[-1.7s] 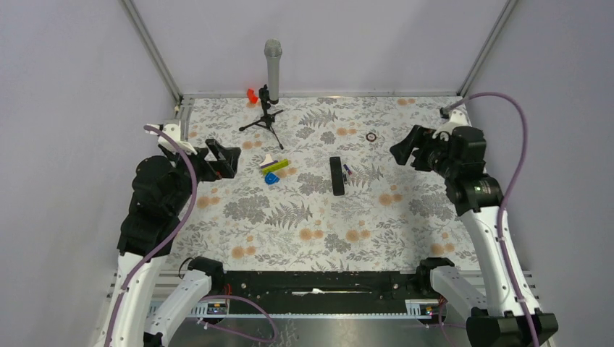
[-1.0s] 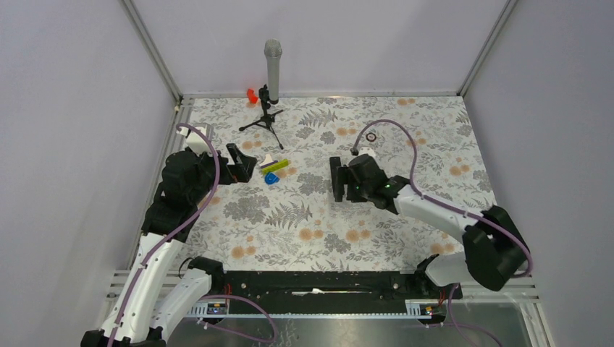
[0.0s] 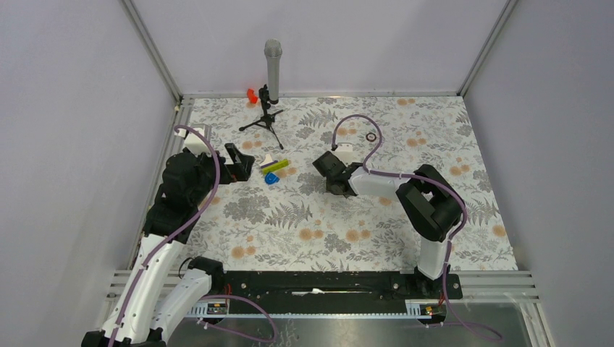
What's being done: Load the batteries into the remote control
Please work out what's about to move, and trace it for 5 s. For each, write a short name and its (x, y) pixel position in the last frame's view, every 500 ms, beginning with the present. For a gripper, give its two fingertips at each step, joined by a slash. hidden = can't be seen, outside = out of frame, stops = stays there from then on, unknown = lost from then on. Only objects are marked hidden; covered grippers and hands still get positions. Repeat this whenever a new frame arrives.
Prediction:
robot's left gripper: (225, 158)/(252, 156) (231, 159)/(257, 159) (266, 165)/(281, 164) (281, 160)/(285, 159) (282, 157)/(283, 156) (271, 159)/(275, 154) (268, 167)/(273, 161) (256, 158)/(269, 152) (273, 147)/(273, 146) (273, 144)/(273, 144) (272, 142)/(272, 141)
robot's right gripper: (334, 186)/(344, 186) (312, 178)/(322, 177) (288, 178)/(294, 178) (283, 177)/(284, 178) (283, 179)/(283, 180) (275, 180)/(286, 173) (269, 184)/(272, 182) (277, 176)/(279, 175) (274, 171)/(274, 172) (272, 165)/(273, 167) (270, 158)/(270, 158)

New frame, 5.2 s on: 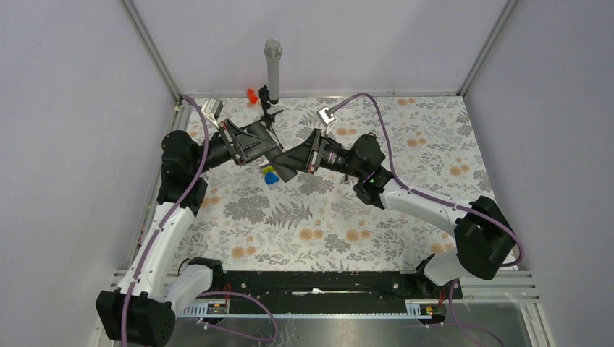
black remote control: (273, 151) (270, 147) (267, 143) (265, 142) (262, 144) (260, 145) (259, 145) (259, 145) (259, 146) (260, 149) (261, 150)
black battery cover: (287, 172) (286, 166) (285, 160) (283, 158) (280, 160) (277, 160) (276, 160) (277, 160) (277, 161) (277, 164) (277, 166)
robot's left gripper: (275, 142)/(275, 141) (275, 140)/(275, 139) (270, 132)/(270, 130) (265, 133)/(266, 132) (264, 137)/(265, 136) (260, 137)/(262, 136) stops
robot's right gripper: (274, 159)/(274, 159) (275, 156)/(276, 157) (276, 149)/(279, 156) (280, 158)/(281, 162) (281, 161)/(282, 164) (282, 160)/(283, 165) stops

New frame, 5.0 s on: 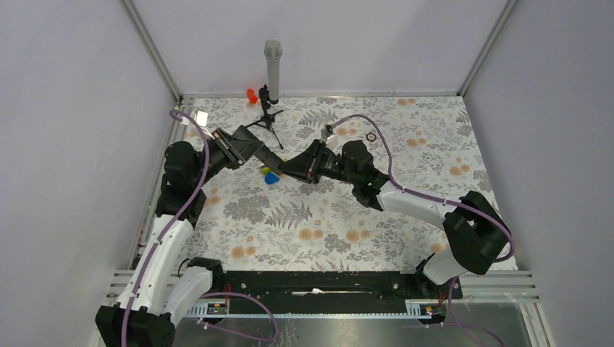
black remote control: (261, 150) (259, 150) (259, 157) (260, 177) (259, 174) (272, 176) (272, 180) (272, 180) (272, 180) (275, 177) (280, 171)
black battery cover: (277, 166) (272, 168) hidden (278, 202) stops
small dark battery: hidden hidden hidden hidden hidden hidden (344, 177) (344, 177) (344, 177) (336, 167) (314, 165)
robot's left gripper: (260, 142)/(261, 141) (257, 140)/(259, 139) (261, 152)/(262, 151) (256, 171)/(258, 170) (258, 166)/(260, 165) (276, 172)/(277, 172) (278, 176)/(278, 176) (278, 175)/(278, 176) (277, 175)/(278, 176) (279, 172)/(280, 172) (284, 163)/(285, 163)
robot's right gripper: (279, 166)/(281, 169) (279, 165)/(281, 169) (280, 170)/(283, 176) (295, 191)/(301, 196) (332, 173)/(345, 173) (341, 181)/(352, 180) (341, 178)/(349, 177) (344, 175)/(348, 174) (345, 173)/(346, 173) (335, 164)/(335, 164) (310, 154)/(310, 153)

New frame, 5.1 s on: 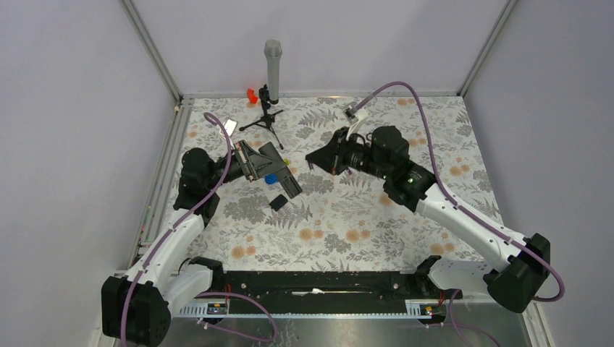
black remote control: (281, 170) (282, 170) (283, 171) (281, 169) (279, 167) (278, 165) (277, 165) (277, 162) (276, 158) stops
small dark battery: (311, 165) (301, 176) (293, 186) (291, 185) (290, 183) (287, 180) (287, 178) hidden (289, 173) hidden hidden
robot's left gripper: (284, 163)/(285, 162) (286, 164)/(286, 163) (286, 164)/(286, 163) (285, 160)/(285, 159) (285, 159)/(285, 158) (284, 158)/(284, 157) (283, 156)/(283, 155) (283, 154)/(283, 154) (280, 149)/(280, 148) stops
robot's right gripper: (307, 156)/(308, 155) (289, 175)/(289, 174) (286, 174)/(287, 174) (284, 173)/(285, 172) (284, 175)/(286, 173) (284, 176)/(286, 174) (282, 179)/(288, 173) (279, 171)/(292, 163) (285, 168)/(305, 169) (277, 163)/(291, 171) (275, 165)/(287, 172)

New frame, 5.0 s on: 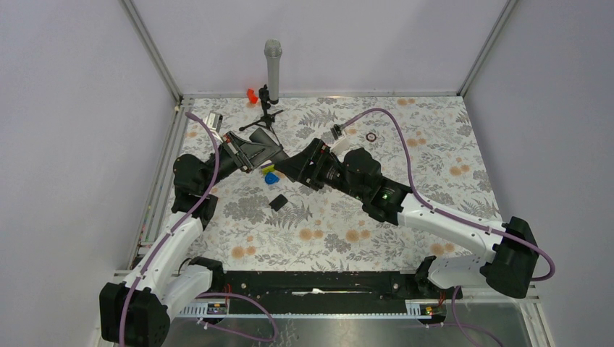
black remote control: (275, 154) (275, 154) (274, 154) (274, 154) (275, 155) (289, 174) (297, 186) (302, 195) (291, 190) (260, 178) (247, 179)
small dark battery: hidden hidden hidden hidden (291, 171) (299, 189) (305, 203) (309, 215) (315, 218) stops
robot's left gripper: (279, 146)/(279, 146) (279, 145)/(279, 145) (279, 145)/(279, 145) (279, 145)/(278, 144) (279, 146)/(278, 145) (282, 157)/(283, 156) (303, 188)/(305, 187) (304, 192)/(306, 192) (294, 184)/(297, 184) (255, 166)/(258, 166) (239, 169)/(242, 168)
robot's right gripper: (275, 165)/(287, 172) (277, 165)/(286, 171) (278, 163)/(285, 168) (279, 162)/(284, 167) (279, 160)/(291, 168) (307, 162)/(321, 166) (325, 210)/(337, 210) (328, 215)/(342, 216) (328, 216)/(339, 218) (314, 215)/(329, 219) (307, 212)/(319, 216)

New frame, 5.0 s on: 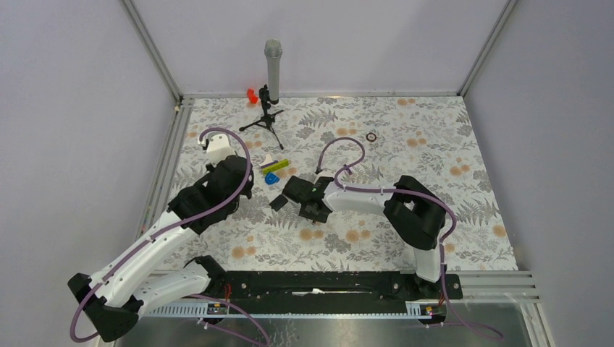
black remote control: (247, 179) (251, 179) (290, 173) (310, 168) (313, 162) (312, 159) (312, 160) (312, 159) (311, 157) (309, 151) (309, 146)
small dark battery: (316, 219) hidden hidden (317, 178) (319, 178) (319, 176) (320, 178) (320, 177) (319, 175) (319, 169) (319, 164)
robot's left gripper: (237, 170)/(241, 169) (240, 170)/(243, 169) (291, 165)/(293, 165) (316, 161)/(317, 161) (319, 155)/(319, 154) (319, 152)/(319, 152) (319, 153)/(319, 152) (318, 152)/(319, 152) (317, 150)/(318, 149) (315, 146)/(315, 145) (314, 137)/(315, 136)
robot's right gripper: (309, 214)/(319, 217) (324, 217)/(325, 217) (326, 168)/(327, 168) (314, 171)/(316, 170) (316, 173)/(318, 172) (317, 173)/(319, 172) (318, 177)/(321, 175) (316, 178)/(321, 175) (314, 179)/(326, 172) (324, 155)/(351, 154) (318, 153)/(337, 165)

